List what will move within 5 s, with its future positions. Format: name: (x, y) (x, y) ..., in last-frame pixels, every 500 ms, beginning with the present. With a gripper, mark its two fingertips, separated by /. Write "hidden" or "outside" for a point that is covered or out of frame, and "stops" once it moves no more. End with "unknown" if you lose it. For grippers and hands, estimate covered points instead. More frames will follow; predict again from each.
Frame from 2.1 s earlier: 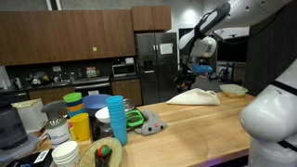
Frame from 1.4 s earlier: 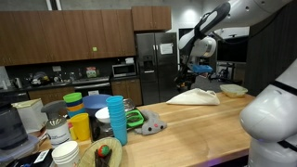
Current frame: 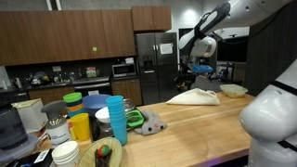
gripper: (188, 90)/(179, 92) (188, 90)/(179, 92) (186, 82)/(177, 84) (191, 76)/(182, 78) (198, 74)/(189, 76) (202, 72)/(194, 74) (202, 72)/(194, 74) (202, 72)/(194, 74) (197, 75)/(190, 77) (199, 79)/(191, 81) (203, 79)/(196, 81)

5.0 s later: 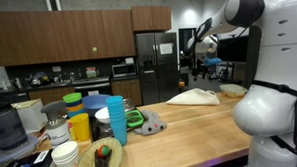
gripper: (203, 79)/(196, 81) (204, 79)/(197, 81) (203, 81)/(196, 83) (202, 85)/(194, 87) stops

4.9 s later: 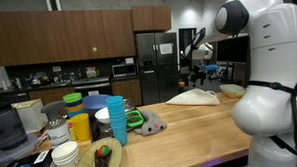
cream cloth tote bag: (194, 98) (194, 98) (194, 98) (194, 98) (194, 98) (194, 98) (193, 98) (190, 99) (184, 100) (175, 101) (172, 101)
gripper: (202, 85)/(194, 87) (202, 85)/(194, 87) (201, 86)/(194, 88) (201, 90)/(194, 92) (204, 91)/(197, 94) (202, 94)/(198, 96) (199, 96)/(199, 96) (196, 97)/(196, 97) (190, 99)/(189, 99) (177, 99)/(177, 99) (176, 102)/(176, 102)

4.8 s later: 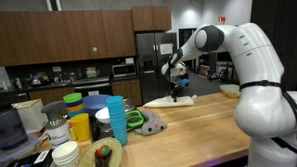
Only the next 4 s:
cream cloth tote bag: (170, 102) (174, 101) (182, 101) (193, 101) (204, 102) (212, 103) (215, 104) (216, 105) (212, 105)
gripper: (176, 102)/(176, 102) (178, 102)/(177, 102) (188, 103)/(188, 103) (200, 105)/(200, 105) (210, 106)/(210, 106) (221, 107)/(221, 107) (224, 109)/(224, 109) stops

